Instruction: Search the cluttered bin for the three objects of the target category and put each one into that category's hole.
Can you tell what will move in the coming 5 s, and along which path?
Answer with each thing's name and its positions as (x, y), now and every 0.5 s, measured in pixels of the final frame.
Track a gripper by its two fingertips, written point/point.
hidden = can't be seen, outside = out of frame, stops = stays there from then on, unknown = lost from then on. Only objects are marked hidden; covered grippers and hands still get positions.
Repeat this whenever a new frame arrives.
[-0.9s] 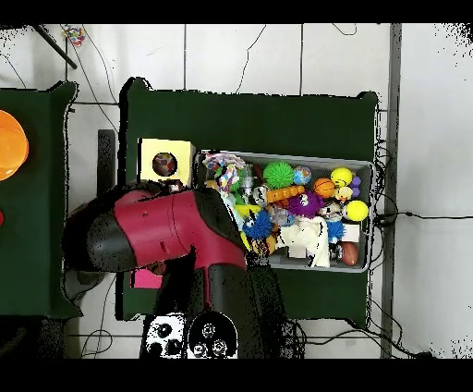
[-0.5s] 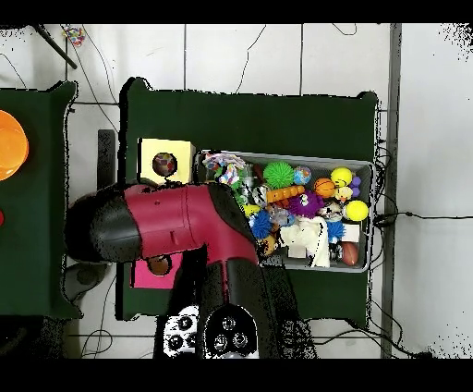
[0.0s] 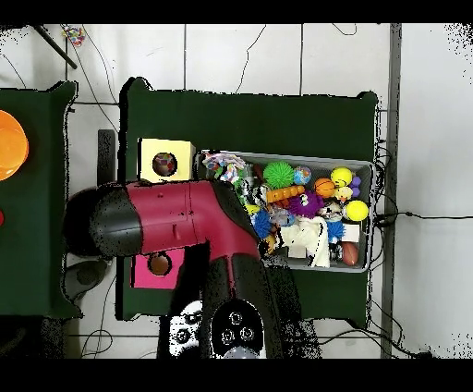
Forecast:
gripper: (154, 190)/(173, 189) (165, 188)/(183, 188) (181, 182)/(198, 183) (178, 182)/(195, 182) (172, 180)/(189, 180) (165, 182)/(183, 182) (159, 190)/(176, 188) (155, 188)/(173, 187) (154, 184)/(171, 184) (159, 183)/(176, 183) (165, 175)/(181, 175)

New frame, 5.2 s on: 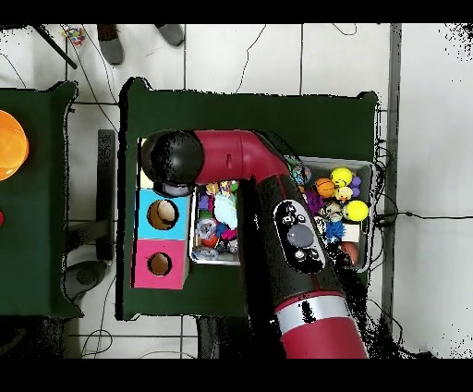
gripper: (169, 170)/(186, 171) (176, 168)/(194, 169) (183, 161)/(200, 162) (201, 164)/(217, 165) (222, 169)/(238, 170) (244, 167)/(261, 168) (248, 169)/(265, 170) (234, 171)/(249, 170) (222, 179)/(237, 177) (223, 180)/(238, 178) (235, 176)/(235, 176)

